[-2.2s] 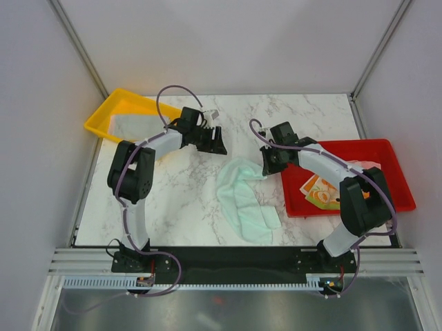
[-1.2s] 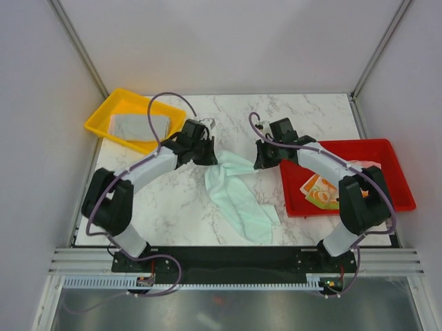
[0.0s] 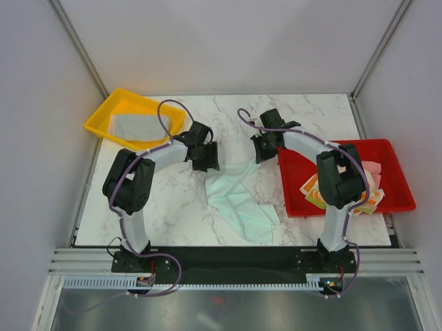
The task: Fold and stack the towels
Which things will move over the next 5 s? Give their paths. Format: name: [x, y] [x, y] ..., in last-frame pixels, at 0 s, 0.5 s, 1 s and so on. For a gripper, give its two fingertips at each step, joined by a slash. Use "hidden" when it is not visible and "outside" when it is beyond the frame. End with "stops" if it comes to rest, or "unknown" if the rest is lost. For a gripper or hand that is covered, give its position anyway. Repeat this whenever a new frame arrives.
mint green towel: [240, 202] [240, 202] [240, 201] [239, 197] [238, 188] [236, 173] [233, 170] [232, 171] [232, 165] [233, 158] [234, 168]
robot's left gripper: [207, 170]/[218, 169] [209, 168]/[213, 168] [214, 168]/[214, 168] [209, 160]/[209, 160] [207, 150]/[207, 150] [194, 136]/[194, 136] [191, 140]/[191, 140] [189, 117]/[189, 117] [201, 110]/[201, 110] [206, 95]/[206, 95] [204, 129]/[204, 129]
robot's right gripper: [258, 162]/[258, 162] [258, 164]/[258, 164] [258, 166]/[258, 166] [257, 166]/[257, 166] [256, 147]/[256, 147] [271, 132]/[271, 132] [272, 141]/[272, 141] [271, 109]/[271, 109] [249, 120]/[249, 120] [256, 100]/[256, 100] [259, 128]/[259, 128]

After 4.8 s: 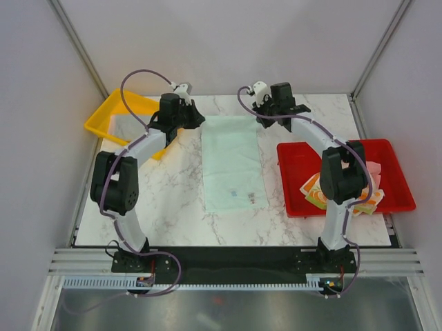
mint green towel: [233, 164] [234, 176] [234, 181] [234, 181] [234, 182] stops
robot's left gripper: [205, 119]/[205, 119] [204, 145]/[204, 145] [201, 169]/[201, 169] [204, 179]/[204, 179] [203, 186]/[203, 186] [202, 185]/[202, 185] [203, 196]/[203, 196] [197, 202]/[202, 202] [200, 200]/[207, 200] [201, 206]/[208, 206] [207, 208]/[213, 207]
robot's right gripper: [258, 119]/[258, 119] [257, 144]/[257, 144] [261, 164]/[261, 164] [263, 175]/[263, 175] [262, 184]/[262, 184] [262, 182]/[262, 182] [263, 194]/[263, 194] [267, 200]/[271, 199] [263, 193]/[266, 193] [262, 194]/[264, 194] [263, 197]/[265, 196]

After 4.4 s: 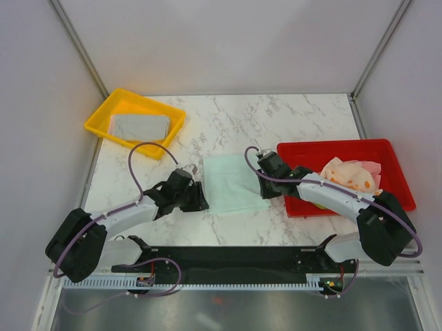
mint green towel: [235, 185] [234, 185] [234, 185] [232, 186] [229, 187] [229, 187] [227, 187] stops
robot's left gripper: [201, 206]/[208, 206] [207, 208]/[213, 207] [207, 206]/[207, 206] [202, 210]/[205, 210] [191, 184]/[198, 183] [209, 168]/[215, 167] [201, 163]/[207, 162] [203, 148]/[210, 147] [199, 152]/[207, 152] [199, 156]/[207, 158] [199, 157]/[203, 158]
robot's right gripper: [262, 194]/[264, 194] [263, 197]/[265, 196] [263, 196]/[265, 195] [263, 205]/[264, 204] [256, 208]/[258, 208] [252, 195]/[254, 195] [250, 203]/[252, 203] [240, 180]/[247, 177] [242, 164]/[252, 156] [249, 164]/[256, 159] [253, 163]/[254, 162]

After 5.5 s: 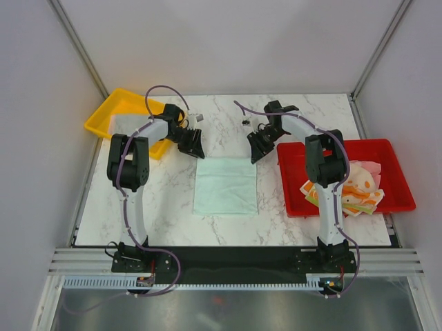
mint green towel: [225, 187] [226, 186] [229, 179] [229, 182] [230, 185] [231, 188] stops
robot's left gripper: [199, 157]/[204, 157] [201, 158]/[201, 158] [200, 151]/[200, 151] [199, 160]/[199, 160] [201, 179]/[201, 179] [201, 189]/[201, 189] [193, 188]/[197, 190] [198, 195]/[202, 195] [199, 180]/[205, 180] [201, 191]/[208, 190] [195, 193]/[207, 191]
robot's right gripper: [252, 162]/[255, 161] [253, 160]/[253, 160] [257, 151]/[257, 151] [256, 160]/[256, 160] [261, 173]/[261, 173] [262, 187]/[262, 187] [263, 191]/[267, 189] [257, 192]/[259, 192] [252, 197]/[254, 197] [254, 198]/[257, 197] [247, 176]/[254, 175]

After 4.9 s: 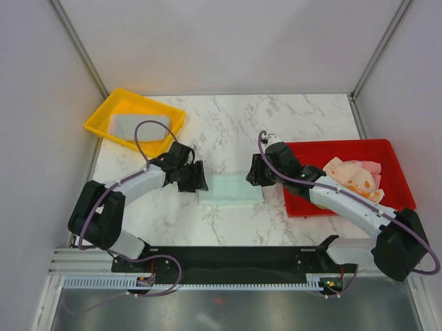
mint green towel: [231, 190] [231, 190] [228, 187] [195, 159] [172, 126] [162, 125] [152, 126] [143, 127] [139, 126] stops
robot's left gripper: [196, 190]/[207, 188] [200, 191]/[208, 189] [202, 183]/[202, 183] [174, 148]/[174, 148] [150, 116]/[150, 116] [126, 116]/[126, 116] [113, 125]/[125, 124] [117, 101]/[124, 100] [196, 131]/[204, 131] [206, 154]/[215, 157] [204, 157]/[212, 159]
robot's right gripper: [247, 179]/[254, 178] [248, 177]/[256, 176] [250, 175]/[258, 174] [247, 175]/[267, 170] [242, 174]/[262, 168] [241, 170]/[260, 164] [243, 170]/[263, 163] [242, 167]/[262, 162] [306, 132]/[327, 142] [355, 182]/[371, 196] [363, 184]/[378, 200]

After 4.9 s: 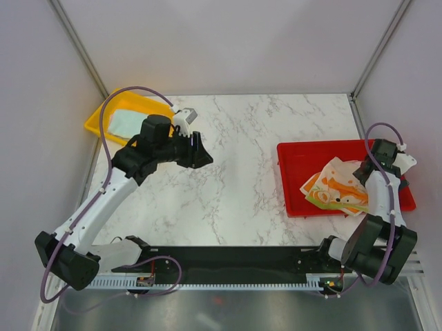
orange patterned towel: [343, 188] [346, 174] [290, 168] [238, 179] [229, 194] stops
robot's left gripper: [204, 157]/[212, 159] [199, 163]/[207, 165] [178, 160]/[190, 161] [174, 158]/[184, 154] [193, 158]/[202, 155] [202, 158]/[212, 157] [211, 158]/[219, 159] [213, 160]/[218, 160] [213, 167]/[218, 168] [217, 176]/[224, 176] [219, 173]/[226, 172]
robot's right gripper: [365, 182]/[380, 198] [374, 172]/[374, 172] [273, 113]/[273, 113] [235, 208]/[235, 208] [222, 208]/[234, 203] [244, 165]/[260, 164] [244, 171]/[260, 169] [249, 170]/[264, 168] [247, 172]/[262, 170] [248, 175]/[262, 174] [248, 176]/[262, 174]

